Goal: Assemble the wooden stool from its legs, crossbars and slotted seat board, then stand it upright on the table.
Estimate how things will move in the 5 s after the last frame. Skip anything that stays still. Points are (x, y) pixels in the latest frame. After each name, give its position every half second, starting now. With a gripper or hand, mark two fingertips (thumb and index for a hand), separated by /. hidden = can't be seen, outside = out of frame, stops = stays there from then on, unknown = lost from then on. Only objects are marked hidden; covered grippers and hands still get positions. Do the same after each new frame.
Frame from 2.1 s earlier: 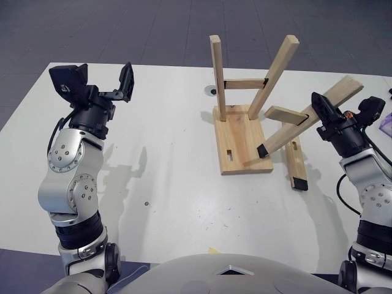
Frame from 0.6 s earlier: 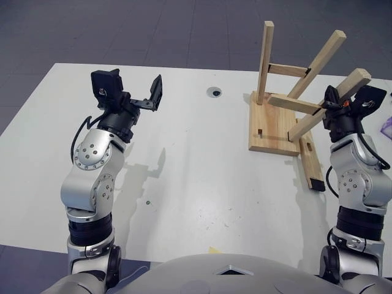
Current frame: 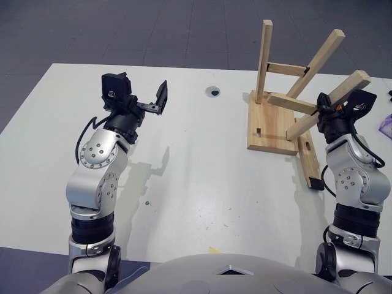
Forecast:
wooden stool frame with slotted seat: (281, 100) (276, 96) (277, 94) (273, 89) (283, 92) (284, 92) (285, 93) (285, 93) (284, 93) (281, 92) (279, 92)
wooden leg with crossbar: (322, 105) (317, 100) (320, 97) (304, 96) (267, 93) (256, 91) (257, 92) (257, 92) (252, 90) (245, 88) (239, 85)
slotted wooden leg with black tip: (308, 153) (307, 152) (308, 152) (306, 151) (312, 158) (311, 158) (314, 158) (317, 155) (309, 124) (299, 87) (289, 49)
left gripper: (125, 73)/(166, 80) (126, 73)/(167, 81) (129, 75)/(169, 82) (133, 77)/(173, 85) (135, 78)/(174, 86) (132, 86)/(172, 92) (134, 91)/(173, 96) (135, 92)/(173, 95) (150, 66)/(186, 72) (168, 33)/(202, 43) (187, 0)/(219, 13)
right gripper: (322, 93)/(343, 99) (314, 76)/(356, 80) outside (325, 10)/(390, 14) (338, 2)/(374, 3) (309, 106)/(332, 105) (306, 143)/(330, 139) (306, 147)/(322, 143) (300, 108)/(314, 107) (293, 59)/(307, 61) (287, 10)/(300, 15)

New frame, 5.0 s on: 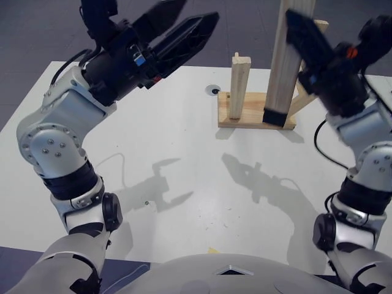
wooden stool frame with slotted seat: (279, 92) (279, 92) (279, 92) (279, 92) (279, 92) (279, 92) (280, 92) (279, 92) (261, 98) (245, 104) (236, 106)
wooden leg with crossbar: (239, 85) (239, 85) (239, 85) (239, 85) (239, 85) (239, 85) (241, 85) (247, 87) (251, 103) (246, 118) (238, 124)
slotted wooden leg with black tip: (289, 49) (242, 73) (212, 88) (205, 80) (169, 32) (109, 11) (144, 51) (154, 64) (160, 71) (173, 83) (179, 92)
left gripper: (187, 0)/(219, 13) (205, 9)/(234, 18) (216, 19)/(240, 24) (203, 22)/(221, 25) (129, 0)/(147, 0) (62, 0)/(80, 0) (120, 5)/(131, 4) (136, 24)/(148, 20) (148, 32)/(160, 29) (163, 46)/(175, 44) (169, 58)/(180, 57)
right gripper: (287, 10)/(300, 15) (235, 62)/(254, 61) (204, 95)/(225, 89) (206, 95)/(224, 88) (224, 79)/(234, 71) (227, 80)/(258, 71) (229, 76)/(257, 72) (239, 79)/(257, 75) (249, 101)/(262, 90) (244, 121)/(253, 105) (235, 129)/(242, 112)

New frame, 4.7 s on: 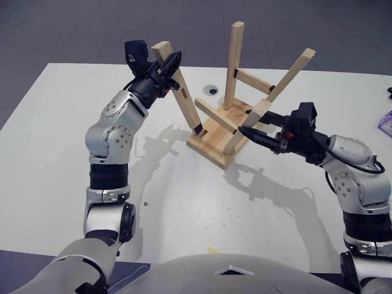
wooden stool frame with slotted seat: (239, 106) (235, 106) (233, 106) (232, 106) (228, 106) (222, 106) (220, 105) (219, 105) (224, 103) (232, 106) (249, 116)
wooden leg with crossbar: (241, 123) (236, 125) (235, 124) (234, 124) (230, 122) (226, 121) (224, 119) (224, 118) (230, 119) (235, 124) (244, 137)
slotted wooden leg with black tip: (180, 89) (178, 95) (178, 95) (179, 95) (179, 96) (178, 97) (177, 98) (175, 98) (181, 99) (186, 99) (196, 104)
left gripper: (170, 53)/(181, 52) (168, 62)/(179, 60) (169, 63)/(180, 61) (171, 64)/(182, 62) (173, 65)/(183, 64) (174, 67)/(184, 66) (172, 68)/(181, 67) (170, 69)/(180, 67) (177, 69)/(187, 68) (184, 70)/(194, 70) (198, 74)/(207, 77)
right gripper: (238, 128)/(246, 111) (233, 130)/(240, 113) (232, 129)/(239, 112) (231, 129)/(238, 112) (227, 127)/(235, 111) (223, 125)/(230, 109) (221, 123)/(230, 109) (221, 122)/(229, 108) (238, 84)/(249, 74) (249, 42)/(262, 35) (209, 99)/(226, 82)

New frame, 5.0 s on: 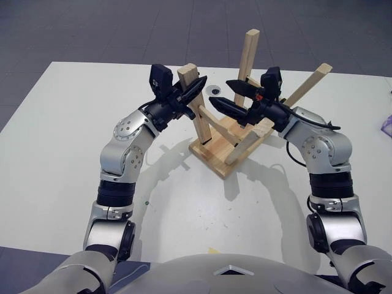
wooden stool frame with slotted seat: (249, 116) (249, 116) (246, 115) (242, 115) (239, 114) (234, 113) (234, 114) (233, 119) (232, 125) (232, 132) (230, 133)
wooden leg with crossbar: (244, 137) (242, 137) (239, 138) (233, 137) (235, 136) (242, 136) (247, 137) (234, 141) (217, 147) (199, 153) (190, 151)
slotted wooden leg with black tip: (196, 104) (197, 106) (193, 107) (188, 105) (187, 106) (185, 111) (189, 113) (187, 111) (183, 109) (179, 107) (182, 104)
left gripper: (198, 74)/(207, 77) (199, 77)/(208, 79) (189, 89)/(204, 92) (161, 46)/(196, 47) (154, 6)/(200, 11) (170, 18)/(213, 32) (185, 23)/(228, 39) (168, 44)/(208, 59) (140, 71)/(176, 86) (111, 98)/(144, 113) (136, 119)/(161, 141)
right gripper: (209, 98)/(226, 81) (205, 109)/(225, 89) (235, 49)/(256, 43) (255, 11)/(277, 10) (248, 28)/(271, 26) (238, 41)/(262, 39) (244, 34)/(266, 35) (252, 70)/(271, 68) (259, 125)/(274, 116) (267, 180)/(277, 164) (262, 182)/(273, 165)

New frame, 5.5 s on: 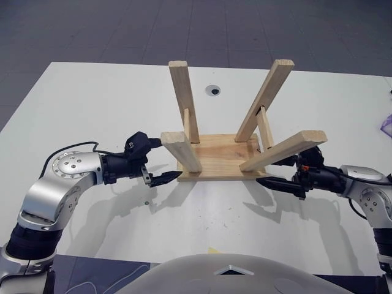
wooden stool frame with slotted seat: (227, 134) (226, 134) (225, 134) (225, 133) (225, 125) (214, 110) (189, 93) (189, 93) (189, 93) (191, 94) (196, 95)
wooden leg with crossbar: (182, 148) (178, 147) (178, 148) (180, 134) (182, 103) (173, 88) (153, 84) (153, 84) (153, 84) (155, 84) (158, 85)
slotted wooden leg with black tip: (185, 101) (184, 101) (183, 101) (185, 101) (189, 104) (180, 112) (160, 115) (160, 115) (160, 115) (163, 117) (167, 119)
left gripper: (167, 142)/(183, 172) (183, 144)/(196, 169) (192, 151)/(200, 172) (192, 153)/(199, 164) (191, 134)/(198, 140) (181, 113)/(189, 107) (161, 99)/(172, 80) (166, 108)/(184, 103) (170, 116)/(196, 126) (177, 121)/(197, 130) (184, 124)/(196, 130)
right gripper: (256, 179)/(268, 162) (253, 171)/(258, 153) (247, 170)/(251, 154) (245, 166)/(250, 156) (251, 146)/(260, 142) (255, 130)/(263, 130) (248, 137)/(254, 138) (245, 138)/(252, 139) (243, 139)/(249, 140) (243, 139)/(250, 140) (246, 138)/(254, 138)

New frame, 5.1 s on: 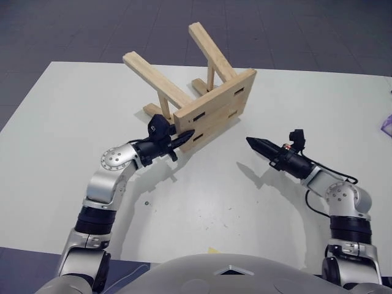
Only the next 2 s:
wooden stool frame with slotted seat: (197, 96) (209, 122) (223, 121) (224, 106) (216, 80)
wooden leg with crossbar: (159, 85) (166, 96) (178, 90) (181, 82) (178, 72)
slotted wooden leg with black tip: (168, 120) (173, 137) (183, 135) (183, 126) (176, 111)
left gripper: (186, 124)/(195, 130) (173, 145)/(183, 156) (178, 134)/(187, 145) (171, 105)/(176, 107) (157, 61)/(155, 53)
right gripper: (246, 138)/(255, 138) (263, 135)/(274, 123) (261, 134)/(273, 126) (261, 110)/(270, 109) (262, 69)/(267, 79)
hand on the left: outside (374, 4)/(371, 6) (319, 7)/(315, 10) outside outside

